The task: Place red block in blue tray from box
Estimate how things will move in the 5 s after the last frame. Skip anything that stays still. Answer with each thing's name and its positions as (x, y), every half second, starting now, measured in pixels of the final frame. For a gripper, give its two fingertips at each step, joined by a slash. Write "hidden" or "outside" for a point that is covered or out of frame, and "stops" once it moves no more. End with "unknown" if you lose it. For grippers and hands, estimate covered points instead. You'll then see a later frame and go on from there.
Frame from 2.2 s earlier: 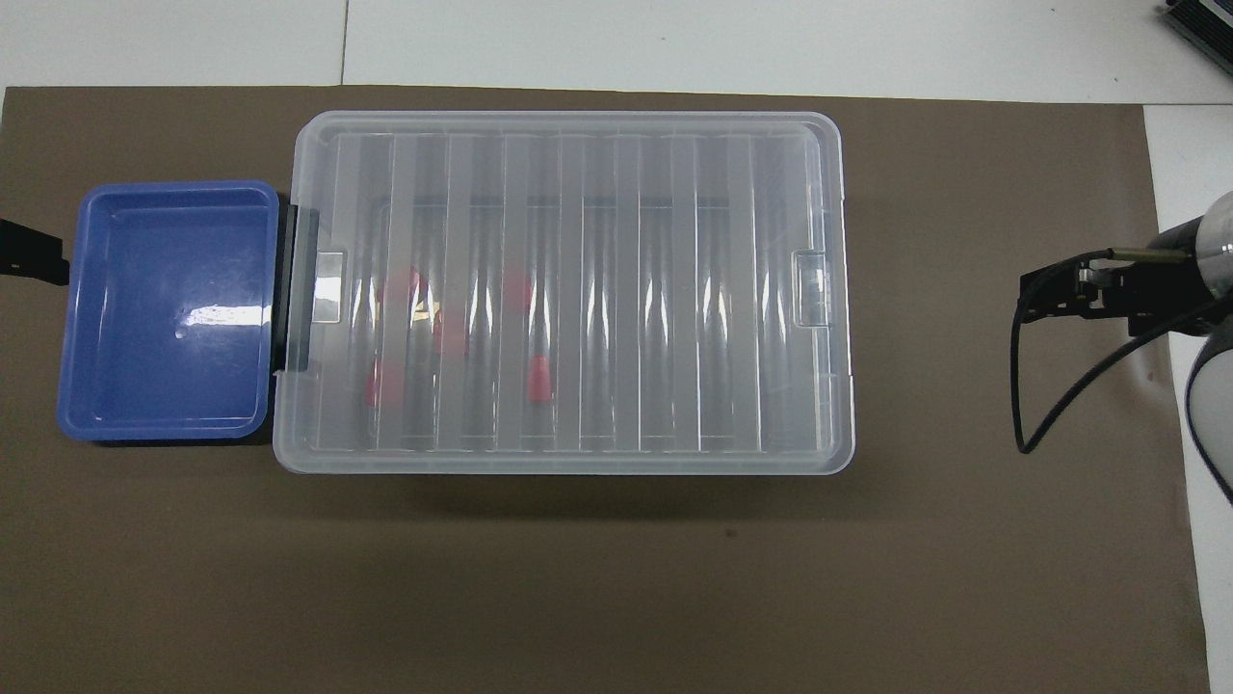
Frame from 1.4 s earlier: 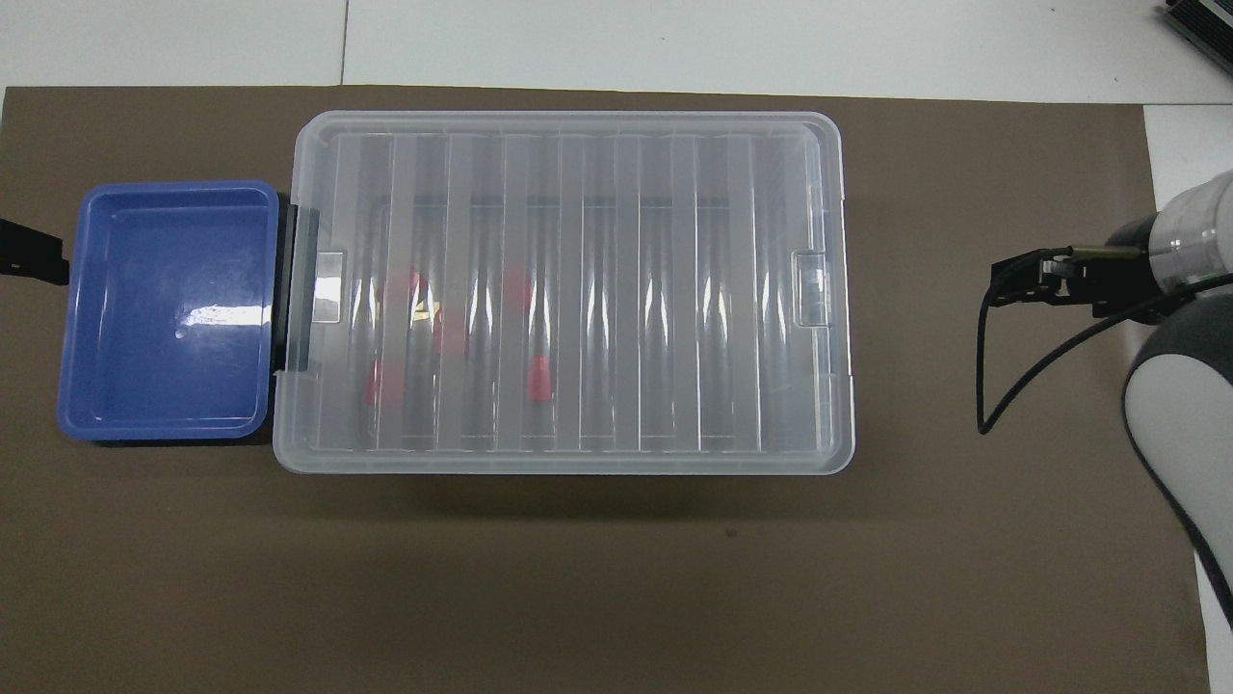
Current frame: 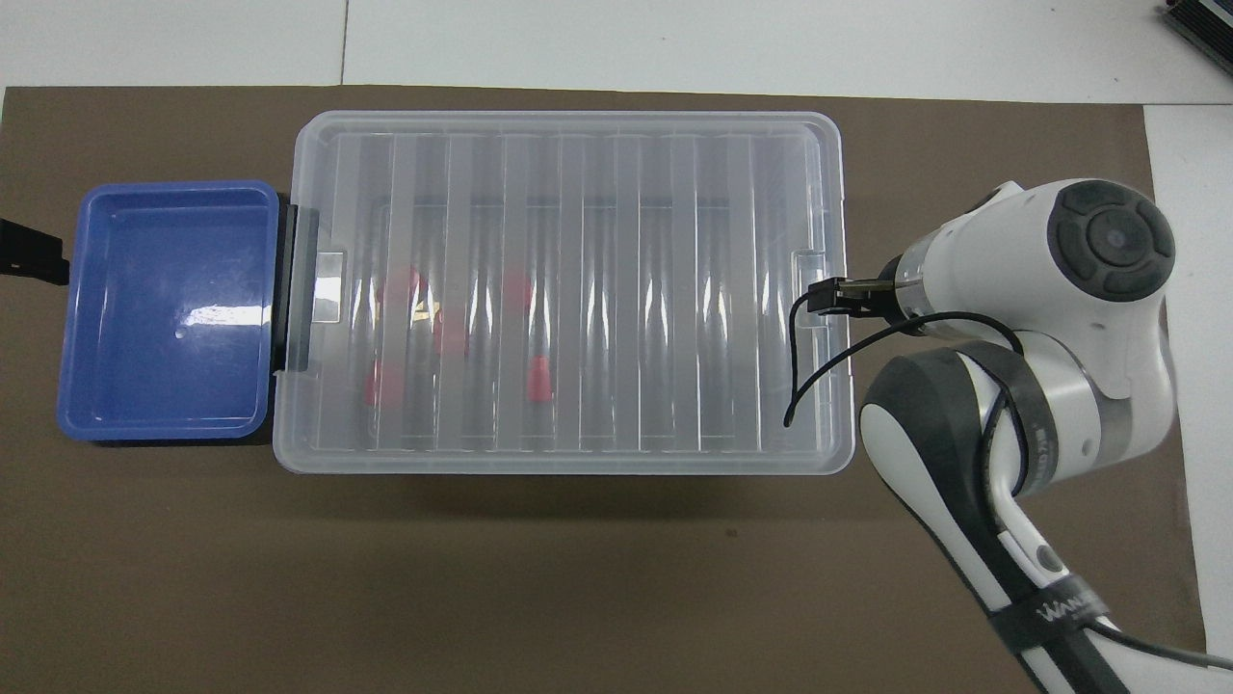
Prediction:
clear plastic box lid: (566, 291) (575, 291) (643, 293) (715, 293) (750, 295) (771, 295) (778, 295) stops
robot's left gripper: (54, 271)/outside (54, 271)/outside (54, 271)/outside (54, 271)/outside (62, 271)/outside (147, 272)/(44, 300) (363, 280)/(284, 313) (445, 294)/(375, 326) (471, 308)/(407, 331) (482, 328)/(418, 347) (466, 334)/(435, 343)
robot's right gripper: (907, 309)/(827, 305) (918, 322)/(838, 318) (987, 322)/(907, 324) (1049, 316)/(971, 328) (1083, 315)/(1006, 331) (1103, 317)/(1026, 334) (1116, 320)/(1039, 334) (1122, 311)/(1042, 325) (1094, 309)/(1005, 305) (1118, 297)/(1016, 281) (1126, 331)/(1022, 315)

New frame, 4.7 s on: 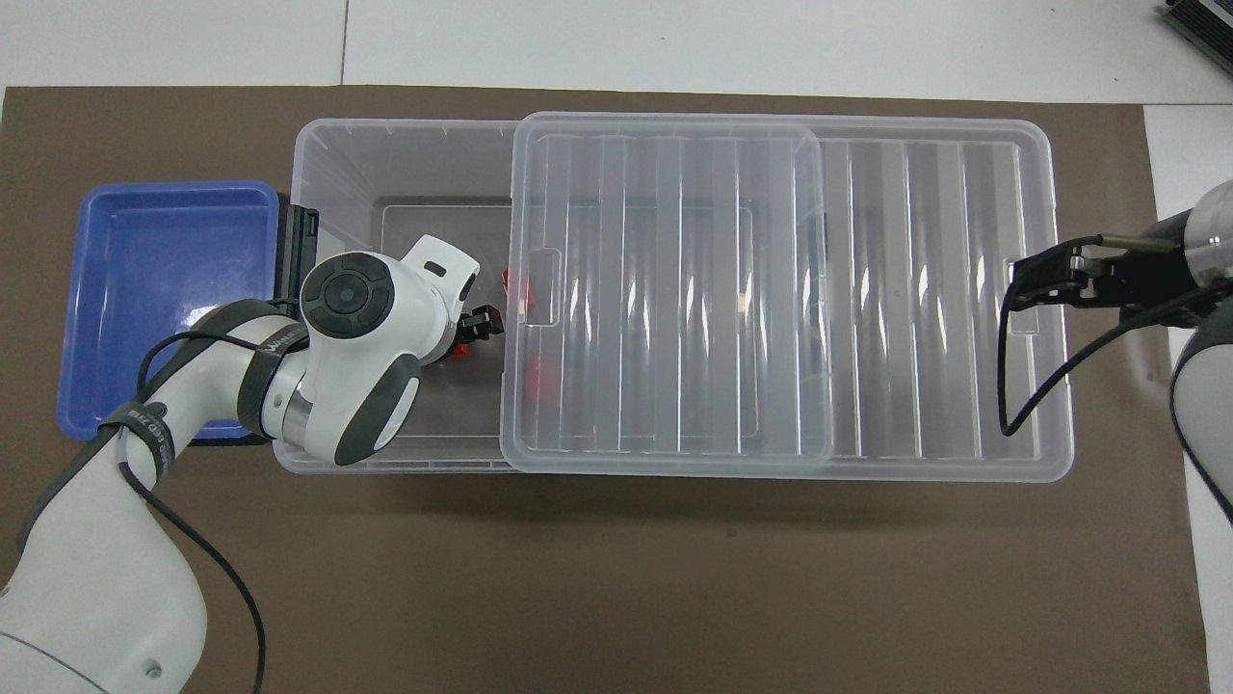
red block: (455, 334) (449, 337) (394, 328) (209, 307) (133, 299) (122, 300) (148, 309) (179, 313) stops
robot's left gripper: (481, 330)/(421, 347) (459, 338)/(435, 345) (412, 323)/(385, 333) (237, 305)/(202, 313) (122, 304)/(92, 303) (129, 308)/(101, 304) (164, 320)/(139, 318) (189, 320)/(164, 319) (191, 323)/(167, 322) (193, 323)/(167, 321) (210, 332)/(143, 329)
robot's right gripper: (1122, 316)/(1019, 300) (1132, 331)/(1028, 314) (1134, 331)/(1030, 314) (1134, 331)/(1030, 314) (1134, 331)/(1030, 314) (1134, 331)/(1030, 314) (1145, 333)/(1048, 314) (1107, 316)/(1095, 313) (1093, 309)/(1092, 309) (1087, 311)/(1087, 311) (1060, 313)/(1059, 313)

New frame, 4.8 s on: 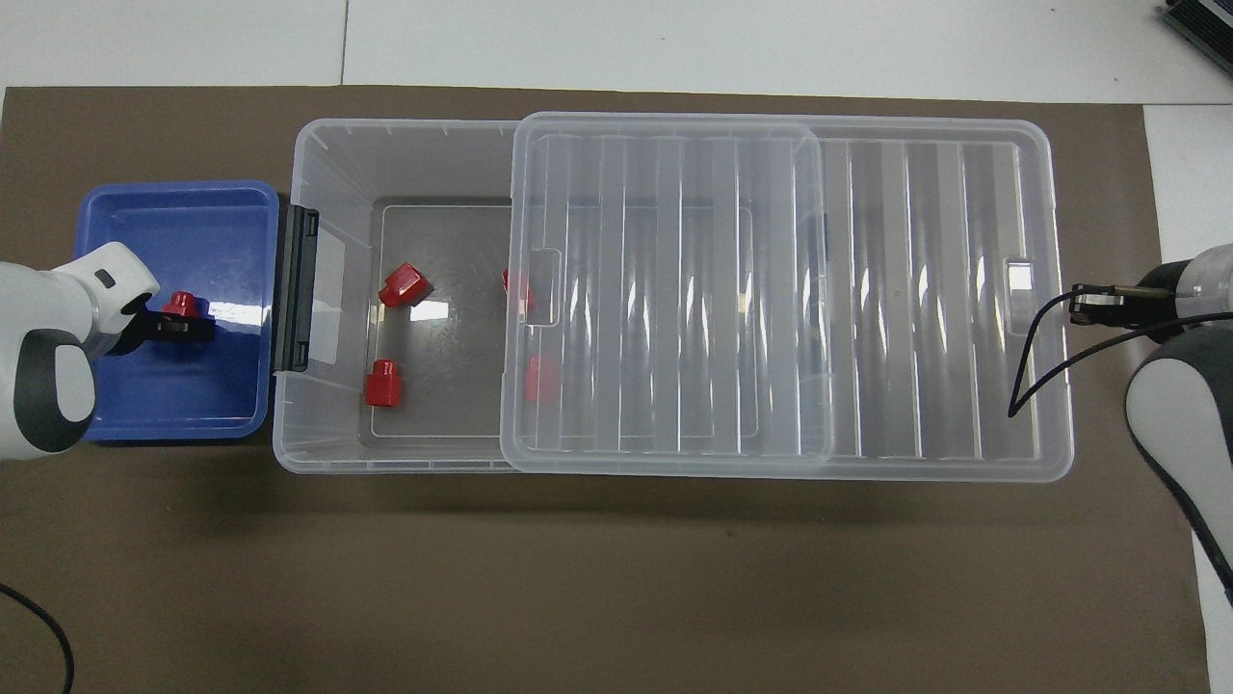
clear plastic box lid: (784, 295) (729, 295) (652, 294) (584, 293) (573, 293) stops
robot's left gripper: (206, 329)/(149, 326) (195, 338)/(125, 336) (125, 355)/(38, 351) (138, 349)/(40, 351) (276, 353)/(180, 359) (289, 356)/(192, 362) (288, 355)/(191, 361) (307, 359)/(211, 362) (299, 355)/(202, 360) (270, 342)/(173, 350) (270, 338)/(173, 346)
robot's right gripper: (1079, 313)/(1078, 313) (1012, 317)/(1012, 317) (903, 329)/(902, 329) (868, 336)/(868, 337) (863, 336)/(862, 336) (853, 338)/(852, 338) (902, 341)/(901, 341) (1025, 330)/(983, 327) (1143, 307)/(1044, 293) (1159, 293)/(1059, 278) (1172, 325)/(1066, 307)

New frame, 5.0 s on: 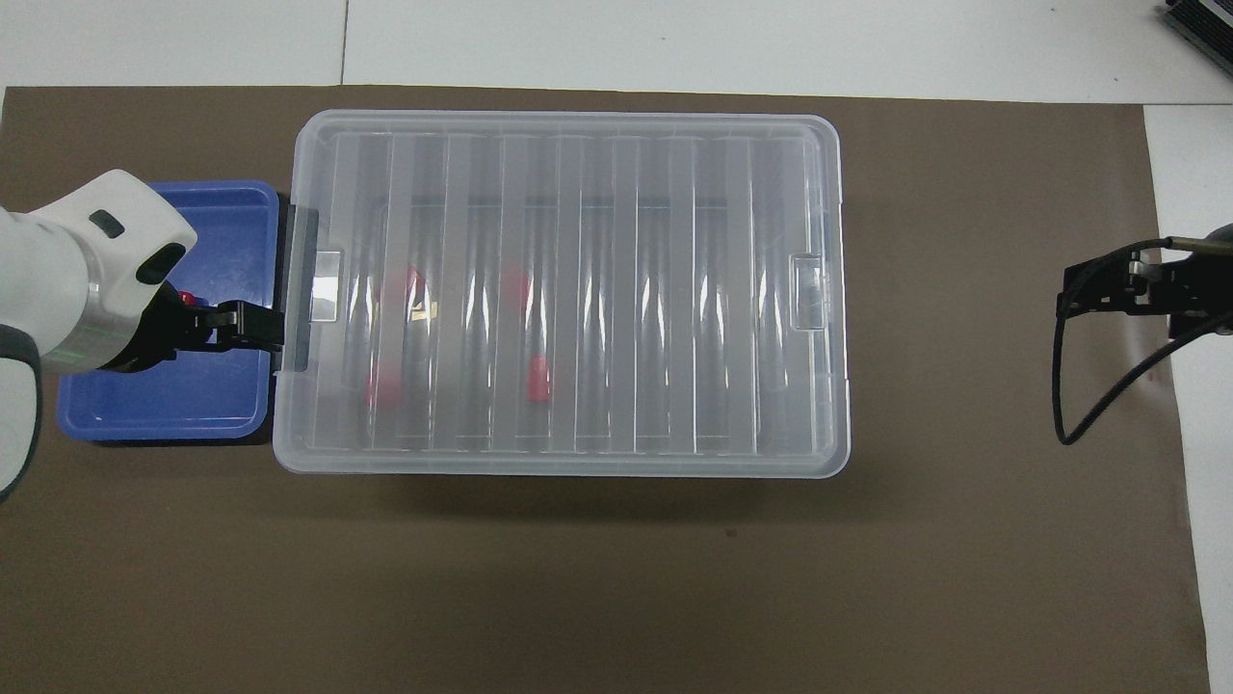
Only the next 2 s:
robot's left gripper: (270, 338)/(173, 346) (266, 337)/(169, 346) (260, 335)/(163, 345) (224, 325)/(116, 336) (139, 291)/(23, 310)
robot's right gripper: (1172, 325)/(1066, 307) (1170, 326)/(1066, 308) (1162, 332)/(1058, 314) (1150, 335)/(1049, 317) (1149, 333)/(1047, 318)

